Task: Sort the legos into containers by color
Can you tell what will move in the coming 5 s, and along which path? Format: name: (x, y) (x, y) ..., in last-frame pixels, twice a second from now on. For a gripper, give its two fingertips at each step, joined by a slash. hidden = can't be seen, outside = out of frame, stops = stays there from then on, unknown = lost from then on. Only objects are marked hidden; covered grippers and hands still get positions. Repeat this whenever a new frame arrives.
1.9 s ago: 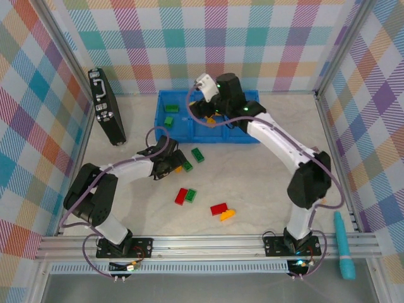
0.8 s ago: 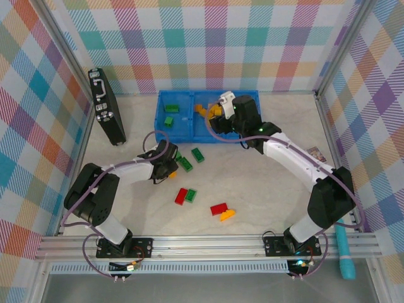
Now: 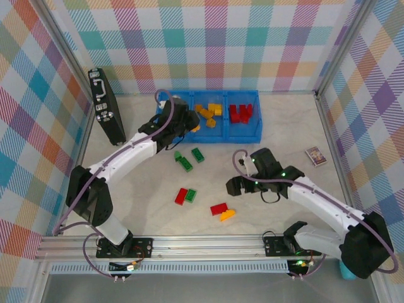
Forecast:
small yellow lego brick: (195, 128) (211, 129) (214, 129) (216, 129) (217, 129) (217, 129) (217, 129) (217, 129) (217, 129) (217, 129) hidden
long yellow lego brick: (227, 215) (227, 215) hidden hidden hidden hidden hidden hidden (205, 99) (205, 133) (205, 133)
robot's left gripper: (189, 121)/(194, 118) (206, 122)/(211, 120) (209, 121)/(218, 117) (206, 121)/(220, 116) (192, 81)/(209, 77) (176, 95)/(195, 92) (162, 91)/(182, 87) (142, 122)/(163, 121) (149, 160)/(167, 166) (147, 168)/(166, 170) (159, 171)/(177, 172)
robot's right gripper: (228, 188)/(246, 184) (226, 214)/(244, 206) (217, 217)/(235, 207) (217, 213)/(235, 202) (213, 220)/(230, 209) (211, 221)/(225, 212) (221, 221)/(226, 217) (218, 169)/(223, 166) (204, 105)/(209, 101) (201, 113)/(208, 106) (208, 150)/(218, 137)

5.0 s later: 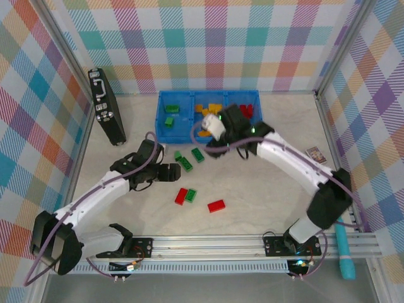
red lego brick: (217, 206) (217, 206) (217, 207) (218, 203) hidden hidden hidden (248, 128) stops
robot's left gripper: (159, 171)/(177, 172) (162, 173)/(179, 173) (159, 172)/(177, 172) (151, 145)/(172, 148) (147, 138)/(169, 144) (168, 164)/(185, 170) (184, 180)/(200, 186) (195, 159)/(212, 159) (191, 155)/(207, 153) (196, 157)/(202, 156) (190, 148)/(196, 148)
robot's right gripper: (208, 148)/(218, 136) (221, 217)/(218, 195) (216, 216)/(211, 197) (215, 212)/(214, 206) (228, 147)/(230, 141) (241, 118)/(245, 114) (240, 112)/(248, 105) (238, 111)/(248, 103) (239, 99)/(251, 90) (239, 98)/(253, 88) (241, 116)/(254, 106)

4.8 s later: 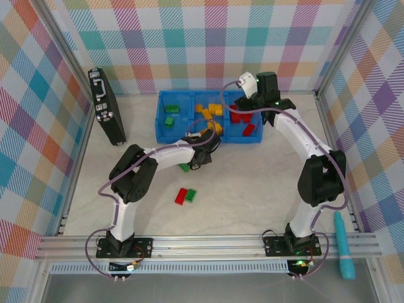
long green lego brick: (183, 165) (182, 164) (182, 163) (181, 164) hidden hidden hidden hidden hidden (177, 118) (177, 118)
robot's left gripper: (195, 159)/(200, 158) (171, 123)/(177, 122) (171, 125)/(176, 123) (171, 120)/(182, 116) (160, 90)/(175, 85) (100, 120)/(121, 114) (99, 136)/(123, 132) (98, 137)/(122, 133) (98, 140)/(123, 137) stops
robot's right gripper: (240, 100)/(253, 90) (215, 146)/(226, 133) (179, 169)/(188, 156) (179, 175)/(188, 163) (179, 169)/(182, 166) (171, 147)/(174, 144) (171, 118)/(175, 114) (172, 122)/(181, 110) (166, 136)/(180, 124) (168, 151)/(185, 145) (168, 155)/(184, 150)

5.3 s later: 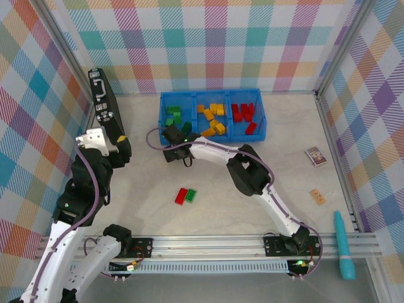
robot's right gripper: (169, 155)/(181, 151) (174, 153)/(179, 150) (171, 124)/(177, 120) (168, 123)/(179, 113) (174, 141)/(189, 126) (196, 199)/(203, 177) (190, 207)/(196, 186) (186, 199)/(190, 188) (174, 143)/(179, 132) (173, 133)/(180, 116) (164, 121)/(180, 103)

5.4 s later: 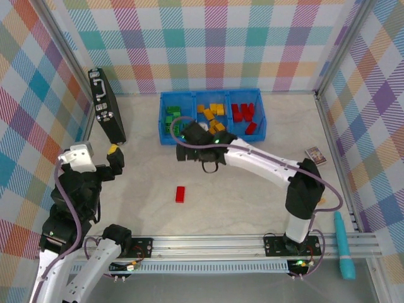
red lego brick: (180, 194) (180, 195) (179, 196) (179, 197) (180, 197) (180, 197) (187, 189) hidden (248, 119) (243, 125) (239, 131)
robot's left gripper: (83, 150)/(113, 145) (82, 155)/(113, 151) (83, 156)/(113, 153) (83, 156)/(114, 153) (82, 158)/(112, 156) (84, 158)/(114, 156) (90, 155)/(120, 154) (109, 149)/(138, 152) (121, 144)/(148, 144) (120, 146)/(146, 143) (118, 159)/(140, 155)
robot's right gripper: (182, 153)/(204, 152) (178, 187)/(198, 188) (174, 191)/(190, 191) (171, 192)/(190, 192) (168, 197)/(189, 200) (175, 198)/(185, 200) (182, 192)/(188, 193) (208, 144)/(213, 143) (245, 110)/(250, 109) (240, 109)/(253, 107) (259, 118)/(283, 115)

